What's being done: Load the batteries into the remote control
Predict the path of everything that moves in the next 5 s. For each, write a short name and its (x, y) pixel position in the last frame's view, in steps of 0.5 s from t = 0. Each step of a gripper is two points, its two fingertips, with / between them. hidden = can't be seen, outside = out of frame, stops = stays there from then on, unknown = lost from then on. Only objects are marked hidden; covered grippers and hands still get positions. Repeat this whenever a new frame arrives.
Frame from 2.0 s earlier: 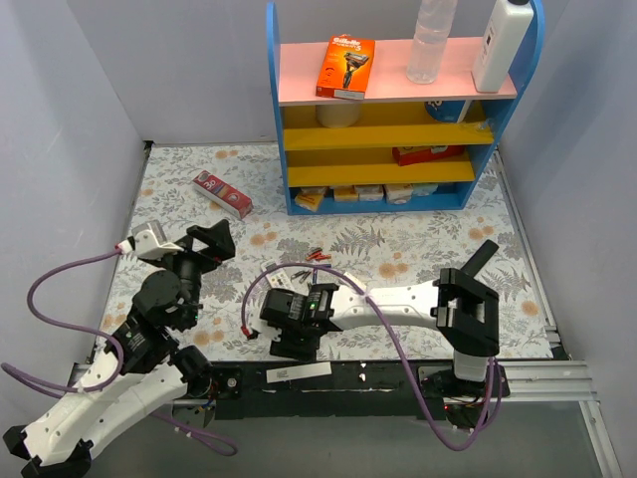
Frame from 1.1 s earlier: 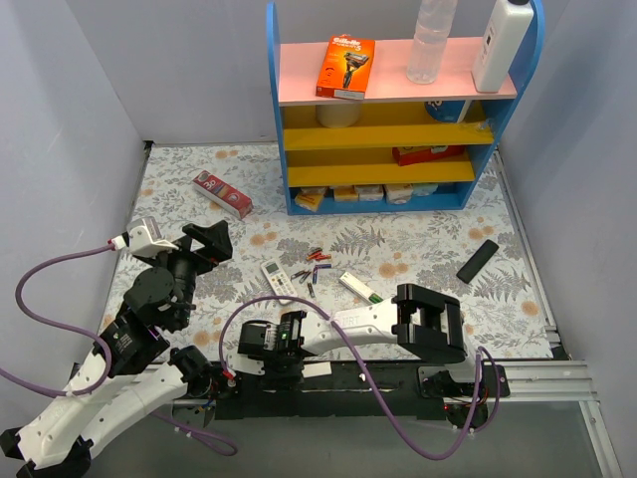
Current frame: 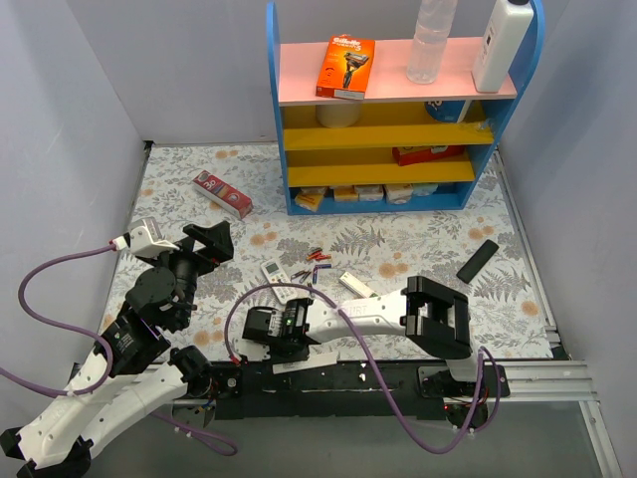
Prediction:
white battery cover: (305, 362) (305, 362) (304, 361) (303, 353) (301, 345) (297, 339) (296, 335) (305, 336) (313, 338) stops
robot's right gripper: (297, 355)/(296, 352) (304, 345)/(303, 329) (302, 370)/(298, 344) (304, 367)/(301, 342) (307, 353)/(309, 330) (313, 336)/(314, 315) (278, 328)/(279, 317) (292, 317)/(293, 312) (326, 311)/(333, 298) (310, 340)/(305, 319) (308, 351)/(300, 331)

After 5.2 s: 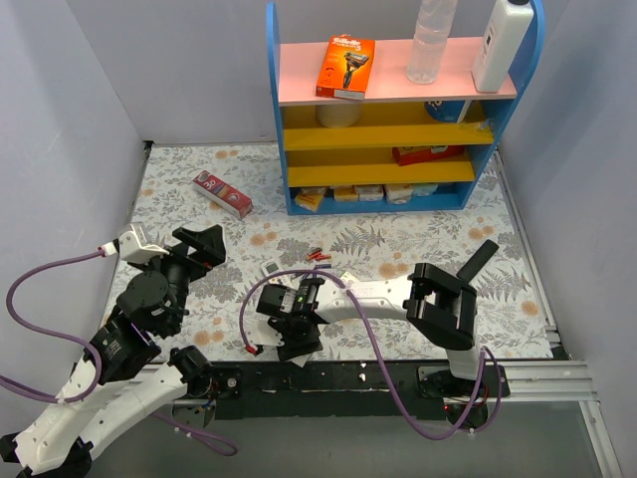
white battery cover: (313, 338) (310, 340) (310, 340) (310, 341) (315, 347) (324, 358) (326, 362) (326, 364) (324, 365) (321, 365) (322, 358)
robot's left gripper: (186, 241)/(218, 224) (187, 240)/(219, 223) (186, 239)/(219, 222) (188, 239)/(221, 222) (189, 241)/(222, 224) (195, 241)/(227, 225) (203, 244)/(234, 228) (220, 248)/(251, 229) stops
robot's right gripper: (308, 352)/(302, 335) (302, 325)/(303, 314) (302, 333)/(300, 314) (310, 351)/(303, 332) (311, 352)/(308, 346) (319, 343)/(319, 340) (314, 344)/(316, 321) (324, 365)/(323, 339) (325, 366)/(324, 349) (323, 363)/(321, 350) (322, 357)/(321, 347)

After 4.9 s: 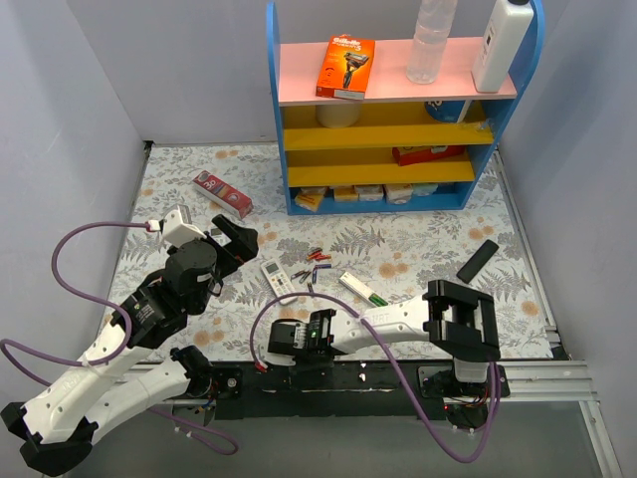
white battery cover: (321, 364) (328, 319) (348, 301) (364, 289) (366, 291) stops
robot's left gripper: (223, 248)/(254, 229) (225, 246)/(258, 228) (230, 243)/(262, 225) (236, 241)/(268, 224) (237, 241)/(270, 225) (239, 241)/(272, 226) (239, 240)/(273, 226) (241, 239)/(275, 225) stops
robot's right gripper: (323, 358)/(321, 348) (324, 316)/(325, 307) (350, 284)/(355, 276) (358, 291)/(363, 284) (361, 293)/(366, 286) (361, 295)/(367, 288) (361, 290)/(367, 284) (363, 292)/(369, 286) stops

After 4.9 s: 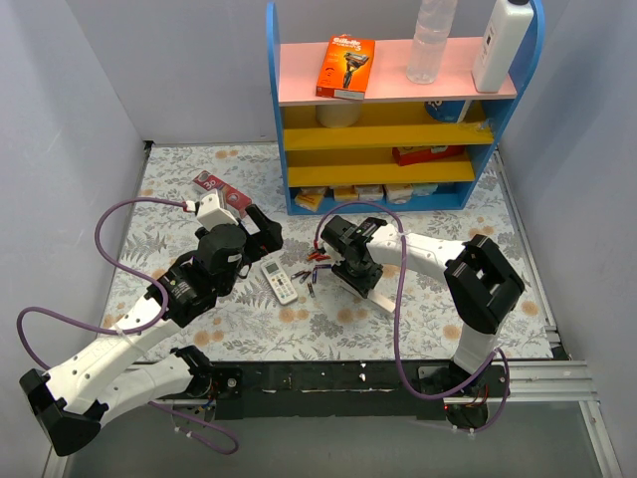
robot's left gripper: (244, 237)/(278, 224) (244, 238)/(278, 224) (244, 238)/(278, 223) (255, 239)/(289, 226) (302, 253)/(335, 251) (325, 272)/(352, 277) (333, 274)/(357, 281) (337, 283)/(354, 288) (342, 284)/(349, 285) (340, 297)/(345, 297) (337, 309)/(342, 309)
robot's right gripper: (365, 295)/(370, 288) (364, 296)/(371, 288) (364, 297)/(371, 287) (361, 292)/(370, 281) (385, 286)/(400, 285) (389, 303)/(401, 307) (389, 306)/(398, 310) (387, 306)/(395, 309) (389, 306)/(396, 309) (382, 295)/(397, 300) (373, 287)/(390, 291)

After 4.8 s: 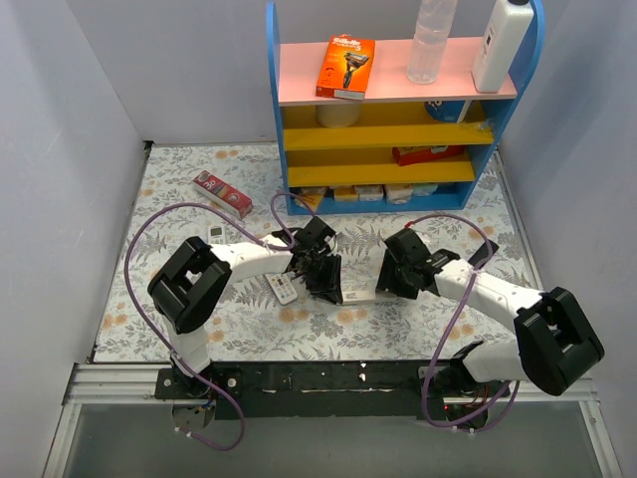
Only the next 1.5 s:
robot's left gripper: (339, 302)/(343, 302) (334, 308)/(345, 306) (328, 289)/(346, 286) (282, 251)/(312, 241)
robot's right gripper: (377, 289)/(393, 293) (371, 287)/(390, 291) (376, 278)/(399, 281) (398, 258)/(429, 264)

